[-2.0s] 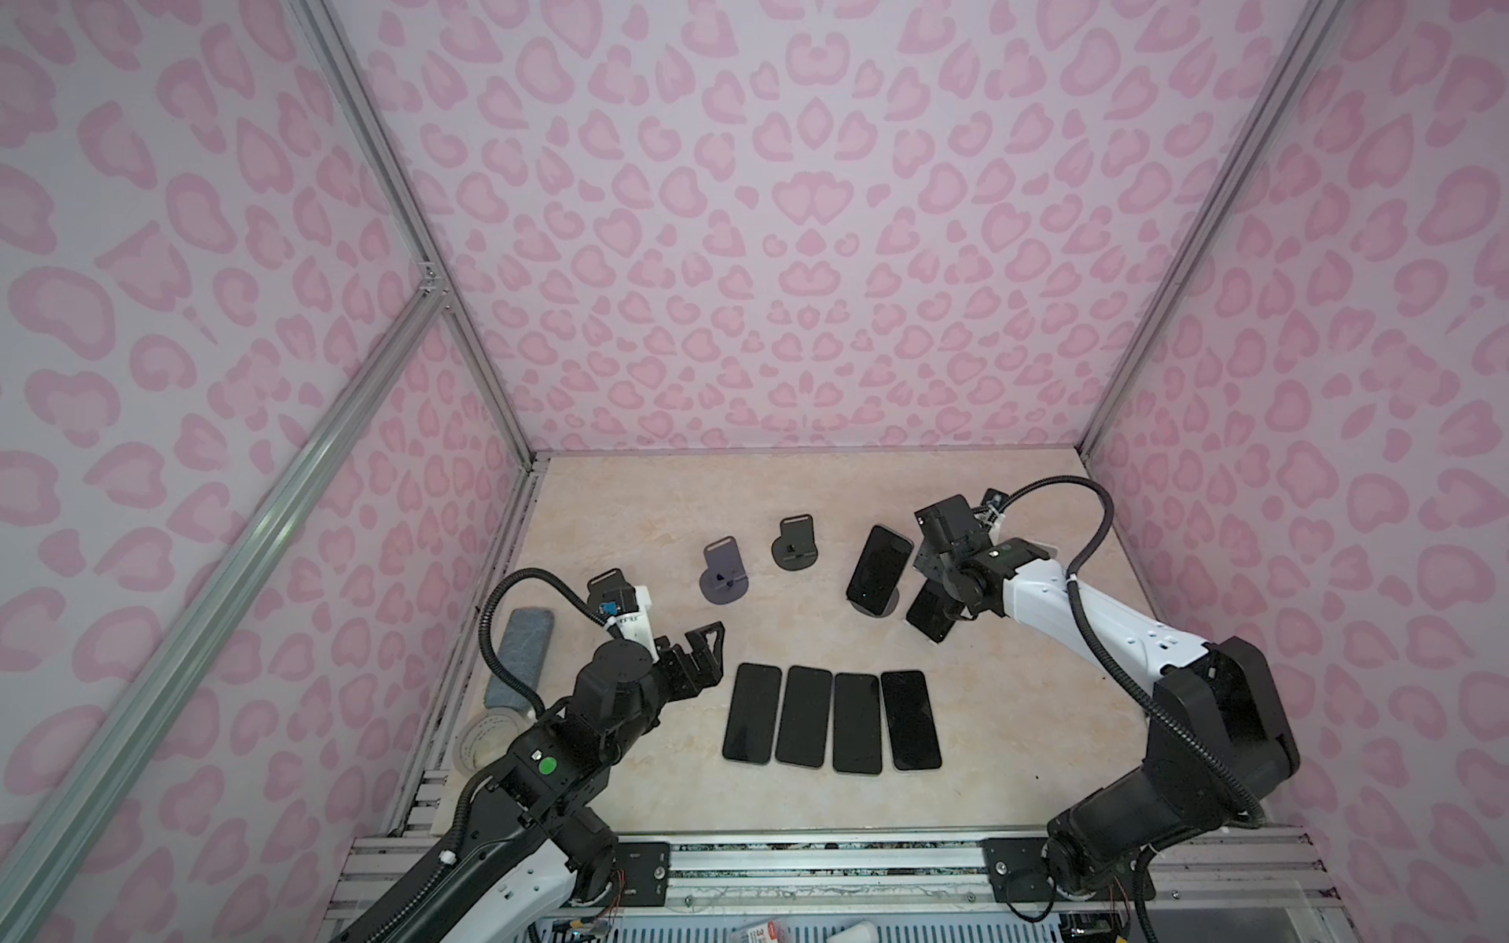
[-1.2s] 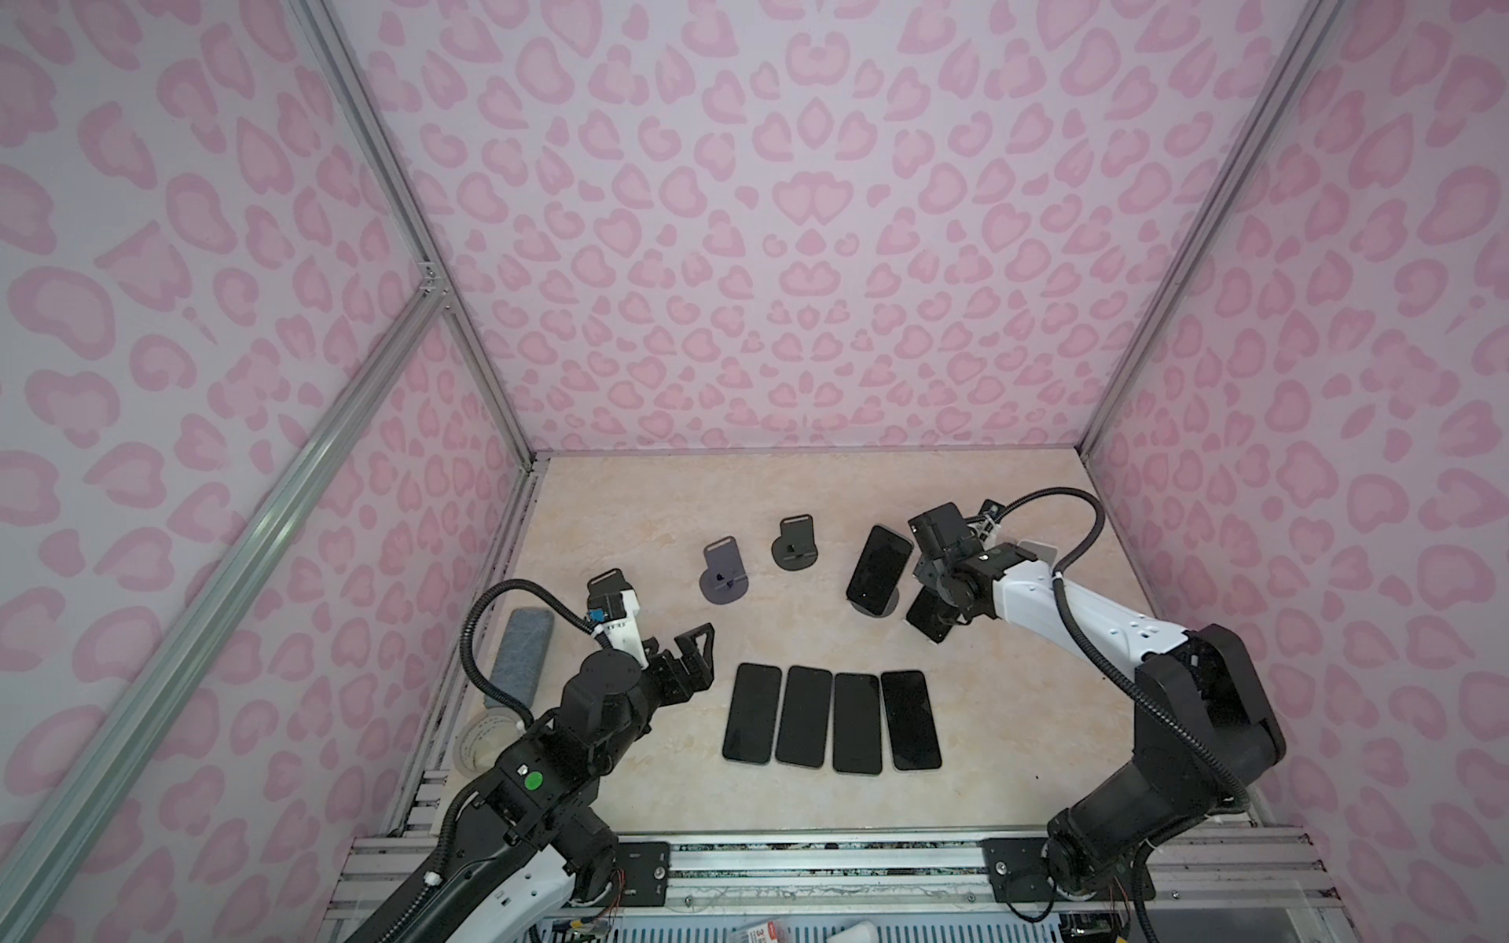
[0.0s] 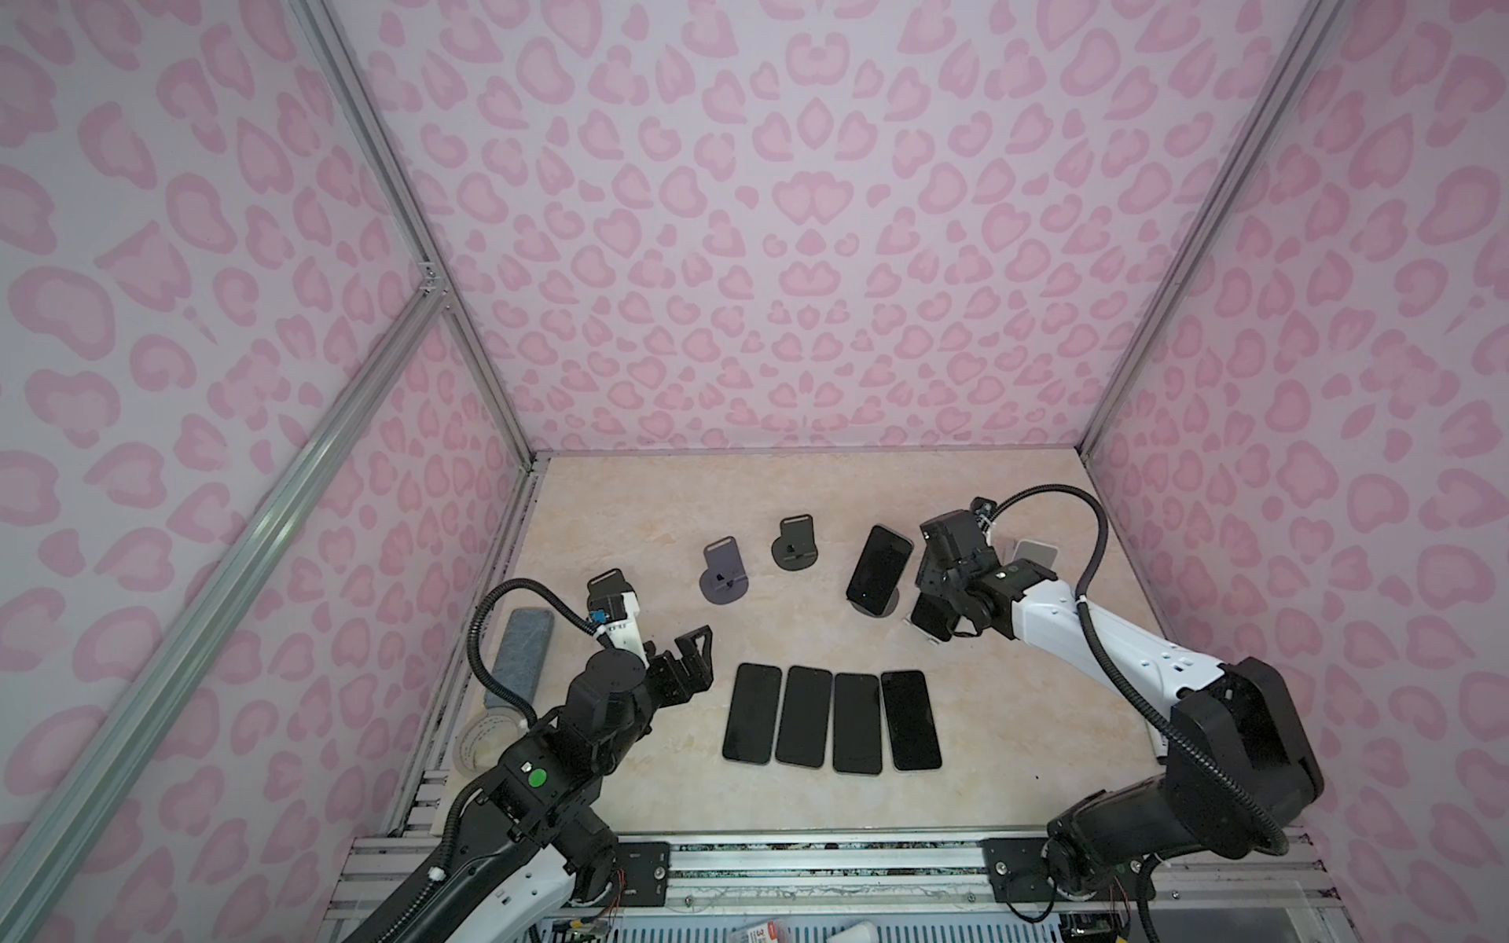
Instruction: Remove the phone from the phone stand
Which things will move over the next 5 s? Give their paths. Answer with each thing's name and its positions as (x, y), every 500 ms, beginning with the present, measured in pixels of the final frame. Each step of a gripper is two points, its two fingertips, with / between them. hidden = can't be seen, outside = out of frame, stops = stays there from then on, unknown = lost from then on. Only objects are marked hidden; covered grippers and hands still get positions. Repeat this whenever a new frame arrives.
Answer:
robot's right gripper: (932, 562)/(974, 575) (928, 562)/(969, 571) (927, 572)/(969, 581) (926, 559)/(987, 576) (923, 522)/(984, 540) (927, 532)/(985, 549) (931, 546)/(985, 562) (938, 568)/(990, 585) (928, 582)/(975, 604) stops

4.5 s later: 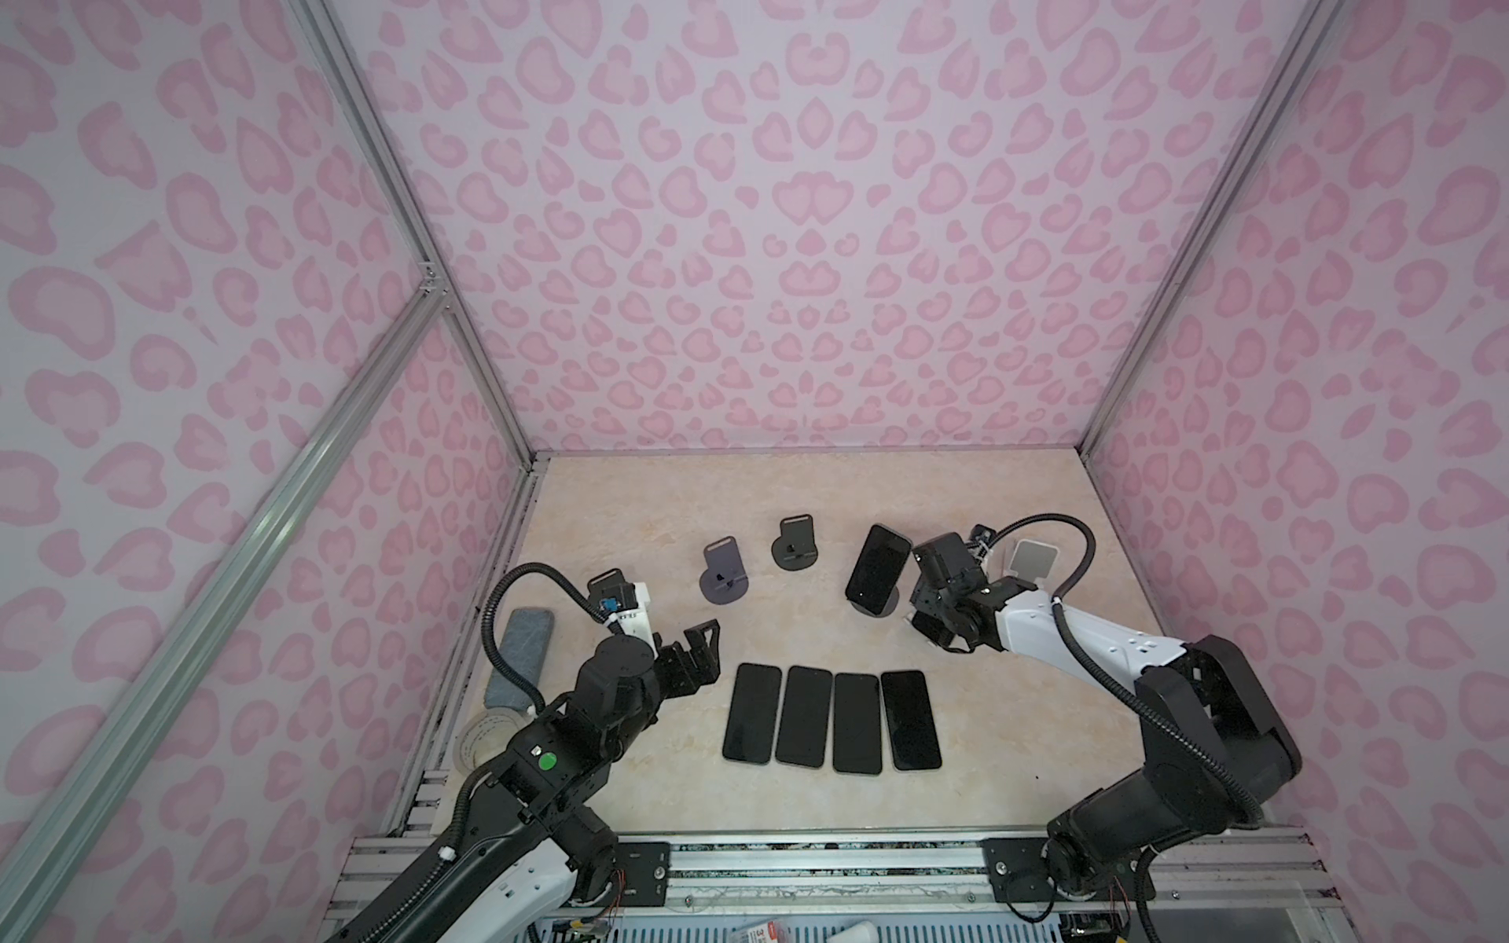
black phone: (941, 608) (946, 610) (951, 611) (952, 613) (953, 613) (954, 615) (955, 618) (950, 624) (927, 624) (857, 622) (736, 639)
robot's left gripper: (661, 635)/(716, 623) (662, 634)/(717, 623) (662, 636)/(717, 625) (665, 634)/(720, 623) (666, 634)/(721, 624) (667, 635)/(722, 624) (672, 633)/(726, 623) (673, 632)/(728, 622) (669, 639)/(723, 627) (649, 642)/(704, 627) (593, 644)/(648, 622)
robot's right gripper: (930, 585)/(972, 603) (933, 591)/(972, 603) (935, 594)/(979, 606) (931, 575)/(982, 598) (948, 585)/(990, 609) (953, 589)/(992, 614) (947, 588)/(989, 608) (940, 591)/(984, 606) (914, 593)/(959, 603) (844, 590)/(890, 594) (713, 614)/(758, 613)

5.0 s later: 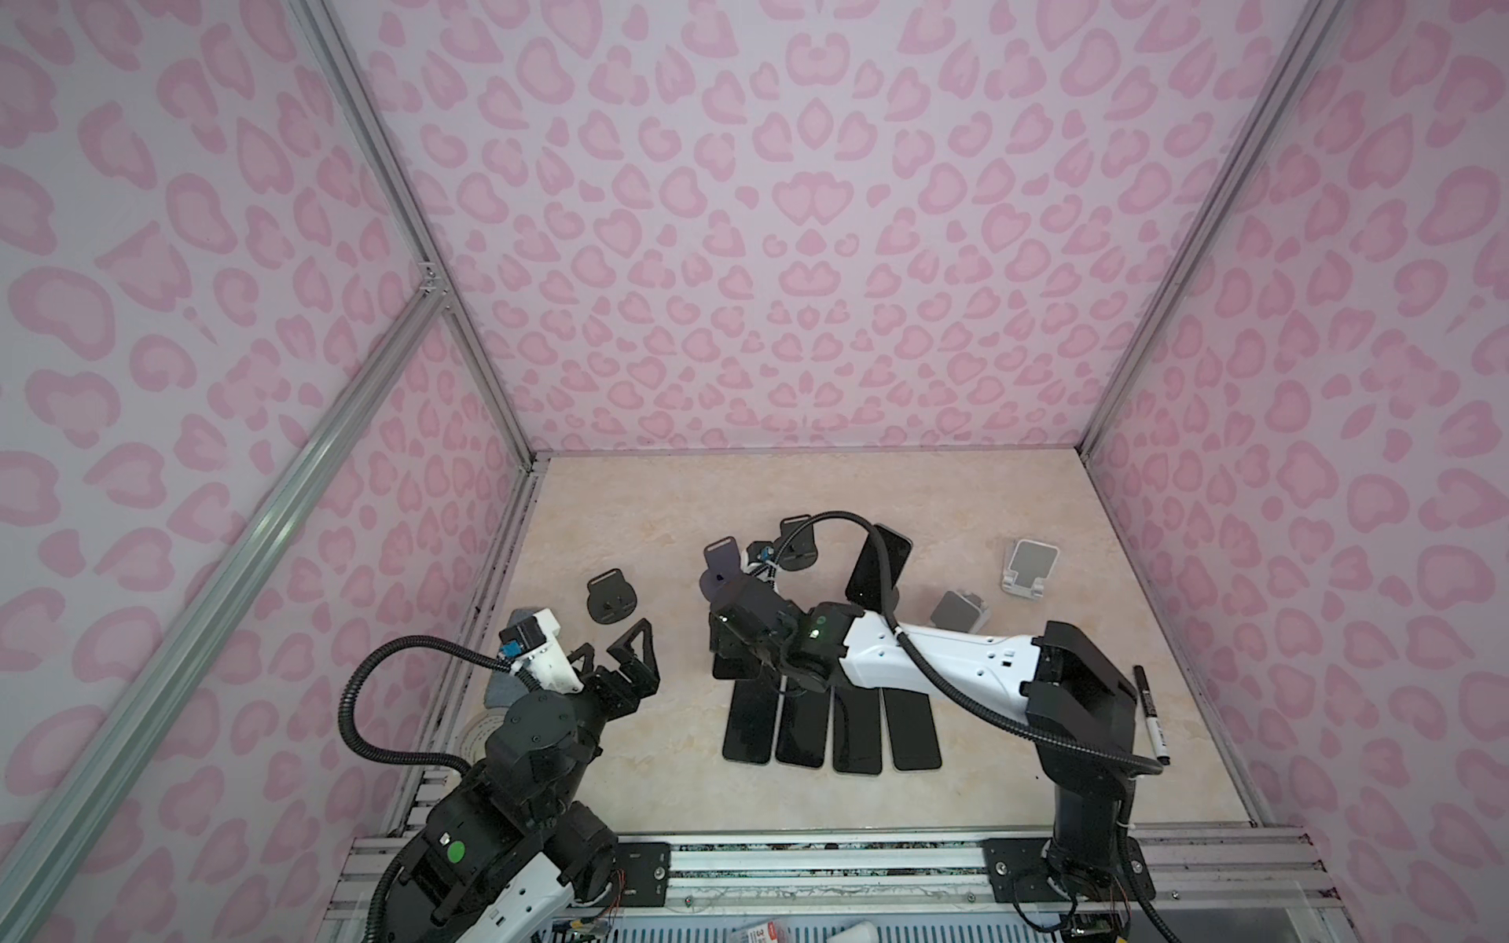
black phone: (736, 639) (679, 695) stops
robot's left gripper: (593, 644)/(648, 622) (573, 654)/(627, 631) (576, 659)/(629, 634) (584, 658)/(638, 634) (598, 662)/(649, 637) (604, 654)/(656, 628) (604, 630)/(662, 606) (722, 592)/(780, 586) (824, 571)/(879, 591) (859, 555)/(907, 587) (858, 556)/(900, 591)
robot's right gripper: (713, 614)/(758, 613) (653, 672)/(698, 671) (660, 679)/(703, 680) (666, 675)/(709, 678) (670, 683)/(714, 686) (675, 689)/(721, 689) (711, 635)/(769, 627) (905, 571)/(972, 587) (994, 582)/(1057, 612) (989, 590)/(1049, 617) (986, 596)/(1044, 622)

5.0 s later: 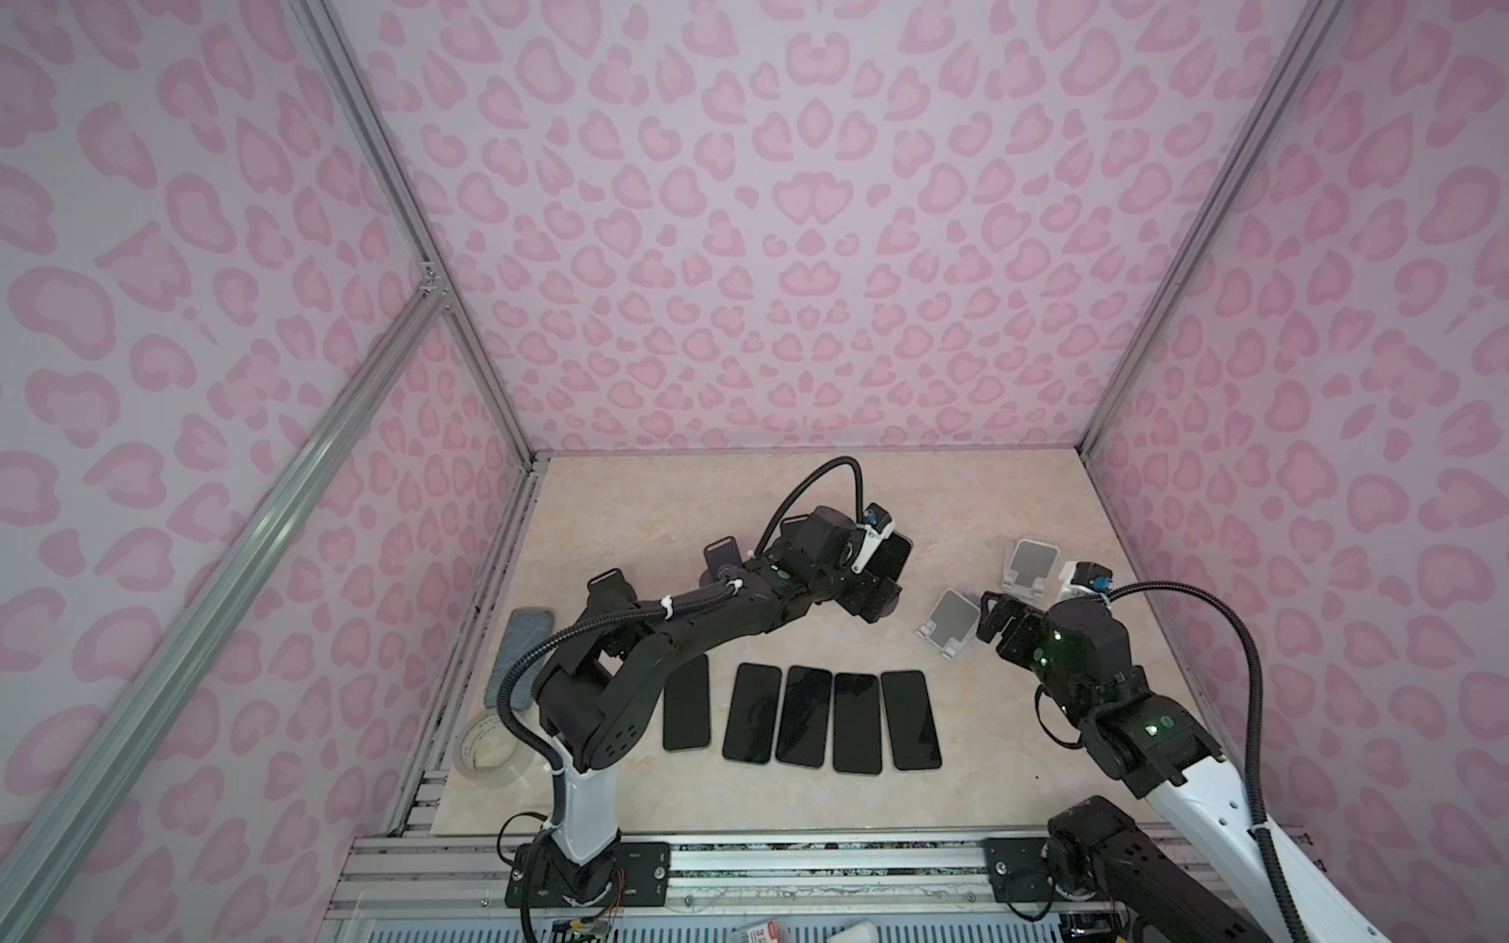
black phone: (879, 568) (879, 568) (879, 568) (879, 568) (879, 568) (877, 570) (881, 562) (907, 597) (943, 647) (982, 701) (982, 724)
robot's left gripper: (858, 556)/(900, 591) (860, 536)/(905, 568) (864, 542)/(908, 574) (864, 544)/(908, 576) (868, 545)/(908, 573) (870, 550)/(903, 574) (872, 541)/(906, 565) (892, 560)/(934, 582) (942, 635)/(993, 646) (964, 683)/(1017, 688) (957, 705)/(1008, 706)
robot's right gripper: (986, 596)/(1043, 622) (978, 601)/(1032, 627) (980, 599)/(1031, 625) (979, 599)/(1031, 626) (994, 589)/(1051, 614) (1007, 585)/(1066, 610) (1006, 586)/(1065, 611) (1020, 563)/(1081, 588) (1057, 565)/(1118, 594) (1062, 586)/(1119, 618) (1063, 602)/(1120, 633)

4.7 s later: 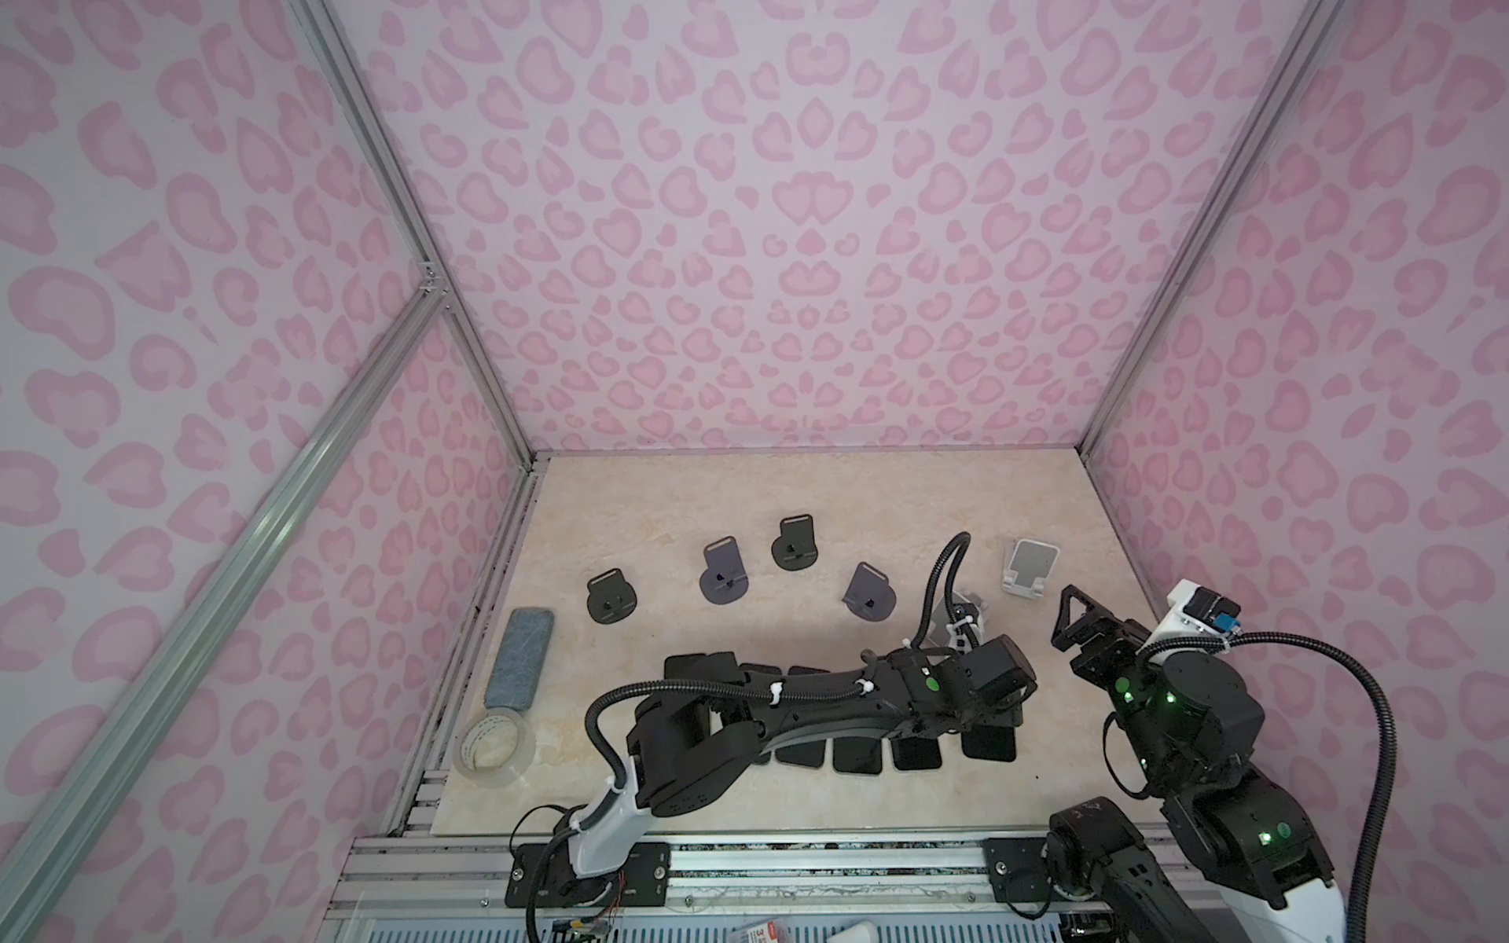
robot's left gripper: (966, 690)/(1017, 692) (956, 710)/(1006, 709) (956, 720)/(1005, 716) (954, 722)/(1002, 716) (952, 723)/(1000, 715) (948, 726)/(998, 715) (947, 727)/(996, 714) (915, 715)/(969, 709) (917, 631)/(984, 648) (751, 585)/(817, 590) (683, 617)/(749, 611)
robot's right gripper: (1067, 588)/(1124, 620) (1061, 610)/(1118, 640) (1069, 623)/(1126, 655) (1061, 620)/(1118, 649) (1074, 623)/(1135, 649) (1074, 628)/(1137, 650) (1079, 629)/(1142, 651) (1059, 616)/(1122, 637) (1044, 576)/(1105, 599) (996, 639)/(1052, 671) (970, 700)/(1024, 735)

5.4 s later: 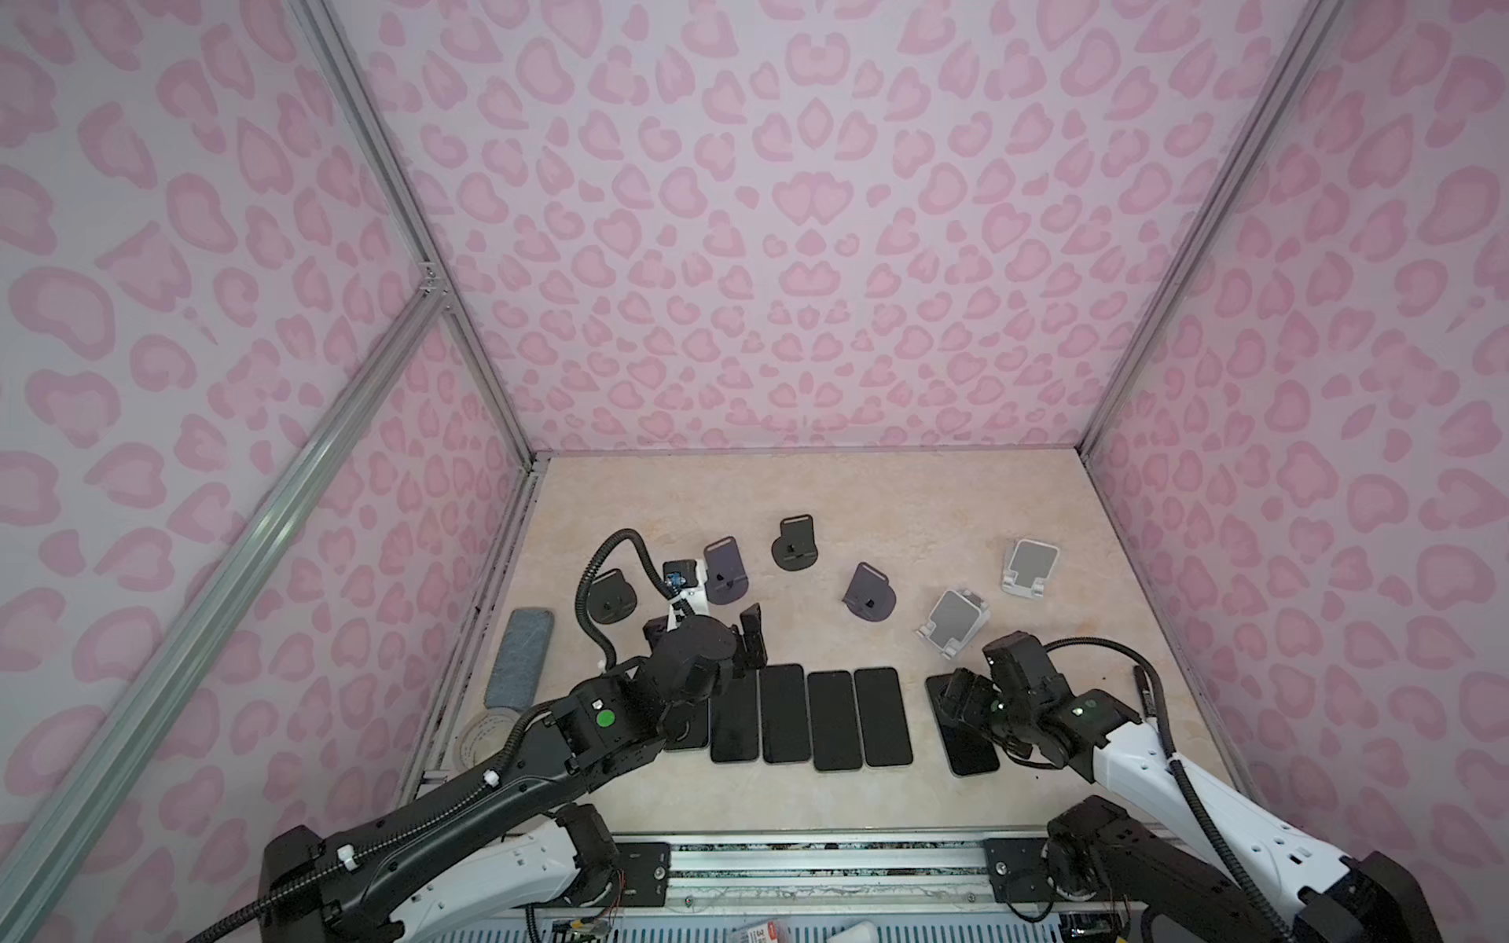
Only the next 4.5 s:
robot's left gripper: (692, 612)/(758, 608) (692, 613)/(757, 608) (672, 569)/(745, 569) (630, 592)/(699, 596) (558, 609)/(623, 600) (569, 593)/(628, 584) stops
robot's right gripper: (939, 696)/(988, 723) (941, 676)/(987, 706) (952, 590)/(1006, 613) (971, 543)/(1024, 568) (976, 547)/(1025, 568) (982, 544)/(1034, 565) (970, 535)/(1031, 549) (978, 577)/(1047, 573) (987, 586)/(1051, 589) (1012, 567)/(1075, 581)

